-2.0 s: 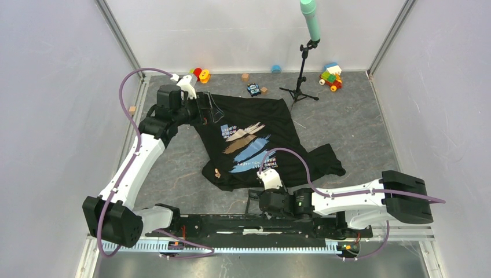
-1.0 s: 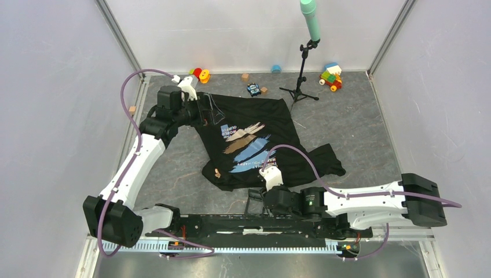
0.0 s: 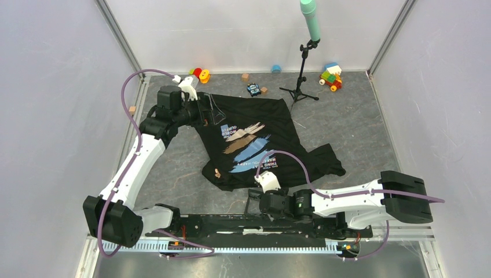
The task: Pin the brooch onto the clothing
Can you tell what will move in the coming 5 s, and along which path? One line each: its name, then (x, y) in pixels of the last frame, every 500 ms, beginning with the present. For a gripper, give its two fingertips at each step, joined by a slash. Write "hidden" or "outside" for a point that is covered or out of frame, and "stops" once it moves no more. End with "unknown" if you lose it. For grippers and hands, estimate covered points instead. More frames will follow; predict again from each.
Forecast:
robot's left gripper: (206, 117)/(224, 115) (207, 117)/(225, 116) (231, 150)/(244, 152) (242, 169)/(248, 169) (250, 168)/(253, 168) (253, 169)/(253, 169) (250, 167)/(250, 167) (248, 170)/(248, 170) stops
robot's right gripper: (267, 209)/(275, 203) (266, 206)/(273, 200) (257, 186)/(264, 179) (251, 168)/(258, 160) (250, 169)/(257, 160) (248, 171)/(256, 160) (256, 159)/(270, 142) (258, 164)/(262, 151) (256, 169)/(257, 162) (256, 171)/(256, 168) (255, 170)/(255, 170)

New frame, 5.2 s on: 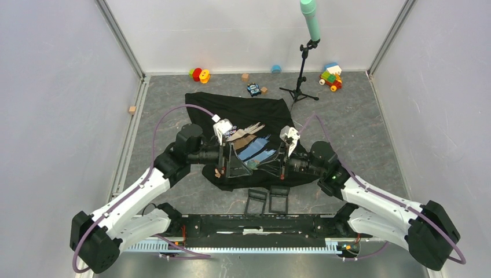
round brooch: (253, 164) (256, 153) (257, 150) (258, 152) (258, 151) (253, 148) (250, 156) (249, 166) (249, 170) (249, 171) (250, 166)
robot's left gripper: (244, 163)/(252, 171) (245, 153)/(254, 148) (251, 150)/(257, 145) (255, 151)/(257, 149) (257, 150)/(257, 150) (250, 144)/(250, 144) (247, 155)/(247, 155) (247, 164)/(247, 164) (248, 169)/(248, 169) stops
robot's right gripper: (257, 165)/(257, 165) (263, 156)/(263, 156) (262, 155)/(262, 155) (259, 155)/(259, 155) (258, 160)/(264, 154) (259, 163)/(278, 146) (257, 171)/(266, 152) (253, 176)/(254, 167) (251, 173)/(252, 170) (251, 171)/(251, 171) (252, 166)/(252, 166)

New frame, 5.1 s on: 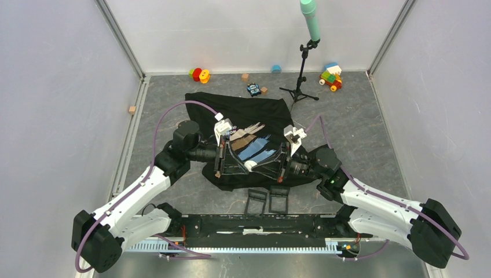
round brooch: (250, 165) (248, 163) (246, 162) (247, 162) (249, 164) (251, 165) (251, 165) (247, 164) (238, 161) (230, 158) (218, 159)
robot's left gripper: (248, 170)/(249, 171) (248, 168)/(248, 168) (245, 167)/(245, 167) (246, 167)/(246, 167) (248, 170)/(248, 170) (249, 170)/(249, 170) (248, 167)/(249, 173) (246, 162)/(248, 167) (250, 163)/(250, 163) (242, 158)/(242, 158) (208, 160)/(208, 160)
robot's right gripper: (252, 166)/(252, 166) (251, 164)/(251, 164) (248, 162)/(248, 162) (250, 163)/(255, 158) (256, 159)/(262, 149) (253, 164)/(254, 161) (254, 165)/(254, 165) (254, 160)/(254, 160) (253, 160)/(253, 160) (256, 154)/(263, 148) (240, 173)/(249, 163)

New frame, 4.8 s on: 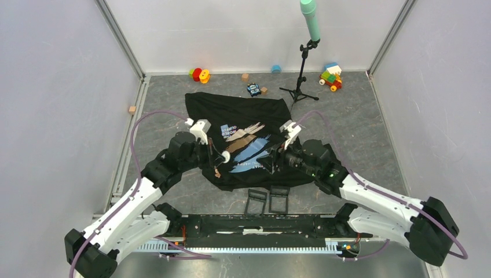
round brooch: (226, 157) (211, 162) (206, 165) (211, 168) (218, 169) (221, 171) (223, 172) (225, 168) (229, 168) (234, 172) (236, 174)
robot's left gripper: (225, 158)/(225, 158) (205, 165)/(205, 165) (204, 165)/(204, 165) (212, 170)/(212, 170) (218, 171)/(218, 171) (222, 174)/(222, 174) (224, 173)/(224, 173) (225, 170)/(225, 170) (230, 167)/(230, 167) (235, 174)/(235, 174) (236, 176)/(236, 176)
robot's right gripper: (257, 159)/(267, 150) (224, 171)/(232, 160) (226, 171)/(229, 168) (233, 166)/(234, 165) (233, 168)/(233, 168) (230, 168)/(230, 168) (228, 173)/(228, 173) (228, 174)/(228, 174) (239, 178)/(247, 162) (245, 173)/(247, 161) (240, 174)/(240, 166)

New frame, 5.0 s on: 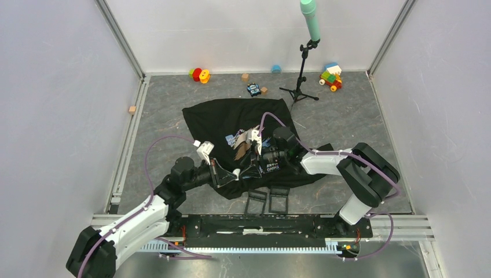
black printed T-shirt: (255, 147) (255, 147) (255, 147) (255, 147) (255, 147) (255, 147) (255, 147) (255, 147) (255, 147) (255, 147) (249, 132)
robot's left gripper: (236, 176)/(236, 176) (237, 177)/(237, 177) (237, 177)/(237, 177) (236, 176)/(236, 176) (235, 173)/(235, 173) (234, 173)/(234, 173) (220, 171)/(234, 170) (203, 181)/(219, 173) (210, 186)/(220, 179) (217, 183)/(217, 183) (195, 136)/(195, 136)
robot's right gripper: (240, 174)/(240, 165) (240, 176)/(239, 171) (239, 175)/(239, 171) (237, 172)/(237, 169) (236, 169)/(236, 166) (236, 168)/(236, 165) (246, 156)/(253, 145) (292, 146)/(310, 142) (313, 160)/(334, 159) (315, 171)/(332, 172) (329, 146)/(329, 146)

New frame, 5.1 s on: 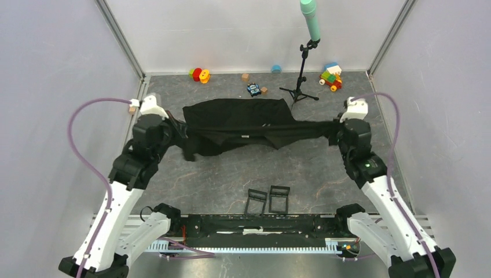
black printed T-shirt: (247, 127) (245, 120) (248, 114) (245, 98) (255, 145) (256, 146) stops
round brooch: hidden hidden hidden hidden (224, 159) (229, 161) (229, 162) (229, 162) (229, 158) (233, 156) (236, 157)
robot's left gripper: (184, 123)/(184, 123) (173, 99)/(173, 99) (179, 74)/(179, 74) (171, 80)/(171, 80) (199, 160)/(199, 160) (194, 173)/(207, 160) (200, 142)/(211, 130) (208, 128)/(215, 120) (205, 124)/(212, 116) (203, 120)/(211, 112) (210, 111)/(224, 103)
robot's right gripper: (335, 124)/(335, 124) (354, 93)/(354, 93) (322, 77)/(322, 77) (322, 80)/(322, 80) (319, 156)/(319, 156) (319, 156)/(336, 157) (293, 145)/(307, 141) (256, 161)/(261, 157) (266, 174)/(270, 172) (269, 174)/(274, 171) (264, 169)/(275, 162)

